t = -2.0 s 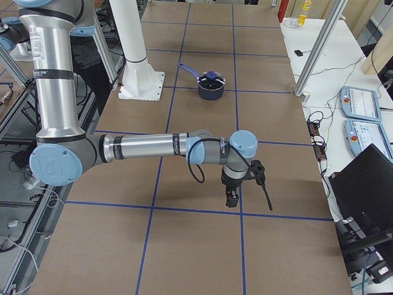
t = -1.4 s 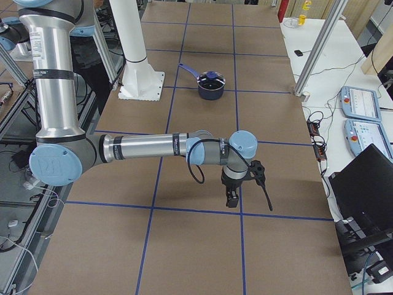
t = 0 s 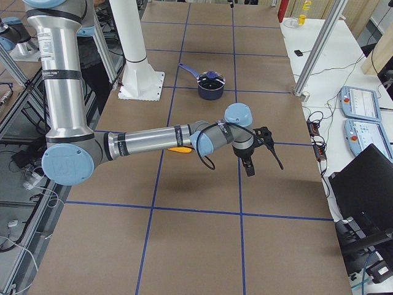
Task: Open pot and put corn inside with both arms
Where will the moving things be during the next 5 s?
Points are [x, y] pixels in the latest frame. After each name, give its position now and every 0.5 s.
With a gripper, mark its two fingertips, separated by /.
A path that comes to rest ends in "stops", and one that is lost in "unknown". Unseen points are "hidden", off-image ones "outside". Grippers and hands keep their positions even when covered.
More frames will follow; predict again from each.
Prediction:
glass lid with blue knob: [211, 79] [211, 79] [211, 79] [211, 79] [211, 79] [211, 79] [211, 78] [211, 74] [214, 65] [219, 50] [216, 46]
robot's left gripper: [232, 4]/[227, 8] [236, 28]/[234, 32] [230, 44]/[229, 50] [218, 59]/[218, 66] [212, 70]/[213, 78] [209, 73]/[210, 81] [209, 74]/[210, 82] [209, 74]/[209, 80] [210, 63]/[210, 68] [218, 45]/[215, 51] [215, 36]/[211, 40]
robot's right gripper: [244, 158]/[251, 176] [240, 149]/[245, 165] stops

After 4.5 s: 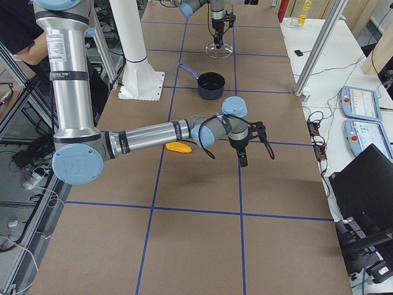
glass lid with blue knob: [219, 50] [216, 46] [214, 42] stops
robot's left gripper: [217, 46]/[215, 51] [215, 36]/[212, 40] [211, 36]/[207, 39] [211, 38]/[207, 41] [212, 36]/[207, 42] [219, 21]/[214, 26] outside outside stops
robot's right gripper: [239, 149]/[243, 165] [238, 149]/[243, 166] [238, 150]/[242, 166] [238, 149]/[242, 166] [238, 148]/[243, 165] [237, 141]/[242, 157] [230, 126]/[233, 141] [208, 126]/[207, 140] [188, 132]/[185, 144] [179, 137]/[176, 149] [177, 144]/[175, 151]

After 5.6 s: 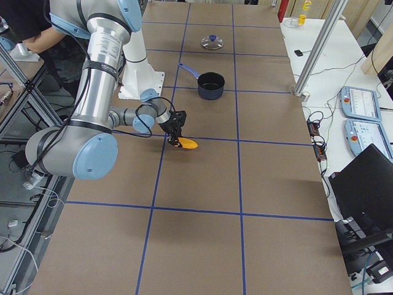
yellow corn cob: [185, 143] [197, 136] [210, 125] [229, 89] [223, 76] [216, 81] [211, 85] stops
robot's right gripper: [181, 142]/[180, 148] [195, 134]/[195, 139] [214, 113]/[214, 119] [226, 86]/[226, 91] [220, 75]/[220, 80] [212, 73]/[210, 81] [218, 70]/[216, 80] [243, 76]/[244, 87] [259, 109]/[266, 122] [244, 152]/[251, 168] [221, 176]/[224, 195]

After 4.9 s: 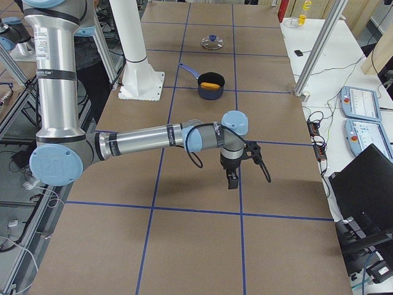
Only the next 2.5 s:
robot's right gripper: [223, 173]/[227, 191] [219, 179]/[222, 199] [218, 179]/[222, 198] [219, 178]/[222, 197] [220, 178]/[223, 197] [222, 180]/[226, 199]

